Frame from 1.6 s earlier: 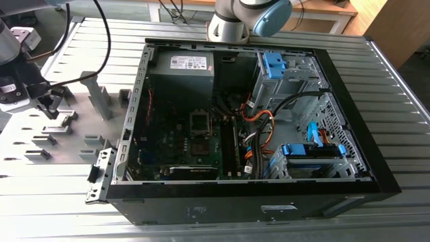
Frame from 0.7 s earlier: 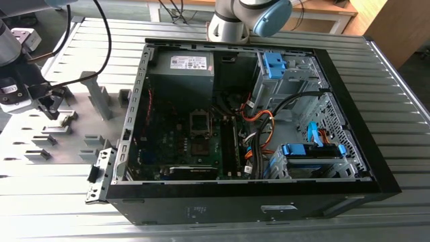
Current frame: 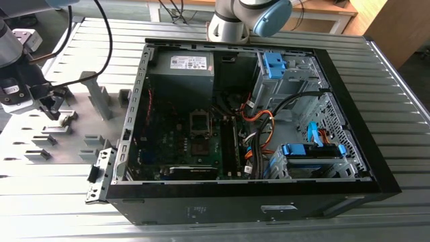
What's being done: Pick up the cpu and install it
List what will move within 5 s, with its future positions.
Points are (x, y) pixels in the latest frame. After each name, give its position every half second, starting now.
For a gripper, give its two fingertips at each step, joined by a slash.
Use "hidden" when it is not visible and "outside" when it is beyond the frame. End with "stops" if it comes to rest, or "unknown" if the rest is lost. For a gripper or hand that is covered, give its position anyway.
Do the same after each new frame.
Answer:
gripper: (61, 122)/(61, 122) (61, 123)/(61, 123) (61, 123)/(61, 123) (61, 123)/(61, 123) (65, 123)/(57, 123) (68, 122)/(52, 123) (70, 123)/(51, 123) stops

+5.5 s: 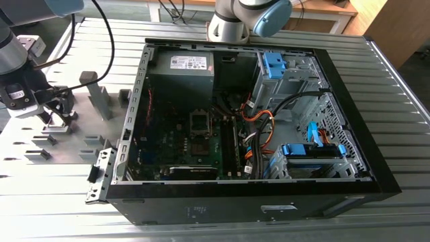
square silver CPU chip: (58, 122) (58, 122) (58, 122) (58, 122) (58, 122) (58, 122) (58, 122) (58, 121) (58, 121) (54, 118) (52, 115)

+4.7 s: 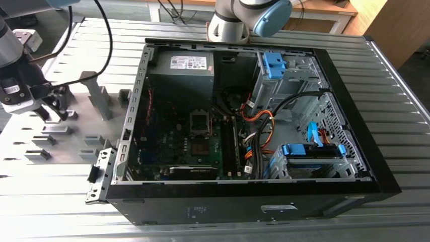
square silver CPU chip: (53, 116) (51, 113) (49, 111) (49, 111) (48, 111) (47, 110) (46, 108) (46, 108) (45, 108) (44, 106) (42, 104)
gripper: (68, 122)/(52, 122) (66, 119)/(49, 119) (64, 117)/(48, 118) (64, 117)/(47, 117) (64, 117)/(47, 117) (63, 116)/(46, 116) (62, 114)/(45, 115) (62, 114)/(45, 115) (61, 114)/(44, 114) (60, 112)/(42, 112) (58, 110)/(41, 110)

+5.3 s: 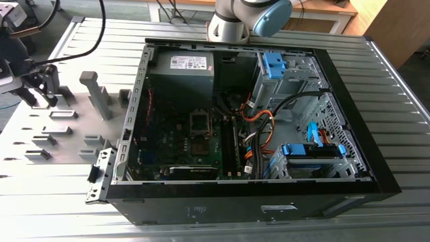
square silver CPU chip: (42, 103) (40, 100) (37, 97) (34, 94) (31, 90) (28, 86) (25, 83) (21, 79) (19, 76) (16, 73) (13, 69)
gripper: (57, 108)/(39, 109) (55, 106)/(37, 106) (53, 104)/(35, 104) (50, 100)/(31, 100) (47, 96)/(28, 96) (44, 92)/(25, 93) (41, 89)/(22, 90) (39, 86)/(18, 86) (36, 83)/(16, 83) (34, 80)/(13, 80) (32, 77)/(11, 77)

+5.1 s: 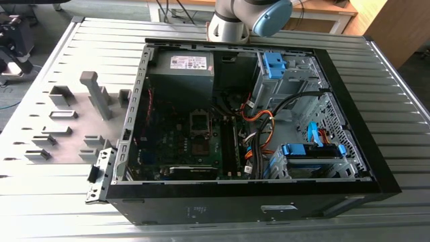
square silver CPU chip: (13, 69) (12, 67) (11, 66) (10, 64) (9, 63) (12, 63) (16, 64) (20, 64) (24, 64) (27, 64) (31, 64)
gripper: (31, 77)/(10, 77) (29, 74)/(7, 74) (27, 72)/(6, 72) (27, 72)/(5, 72) (28, 72)/(6, 72) (32, 72)/(10, 72) (35, 72)/(14, 72) (39, 72)/(17, 72) (42, 72)/(21, 72) (46, 72)/(24, 72) (49, 72)/(27, 72)

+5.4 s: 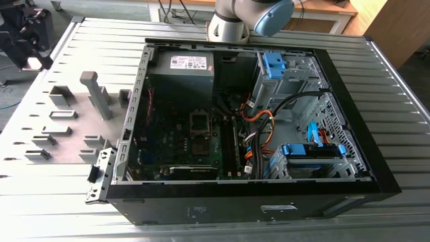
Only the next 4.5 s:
square silver CPU chip: (34, 64) (37, 64) (41, 64) (44, 65) (48, 65) (51, 65) (54, 65) (56, 65) (60, 65) (62, 65)
gripper: (51, 72)/(30, 72) (55, 72)/(33, 72) (58, 72)/(36, 72) (61, 72)/(40, 72) (65, 72)/(43, 72) (68, 72)/(47, 72) (70, 72)/(49, 72) (73, 72)/(52, 72) (76, 72)/(55, 72) (80, 72)/(59, 72)

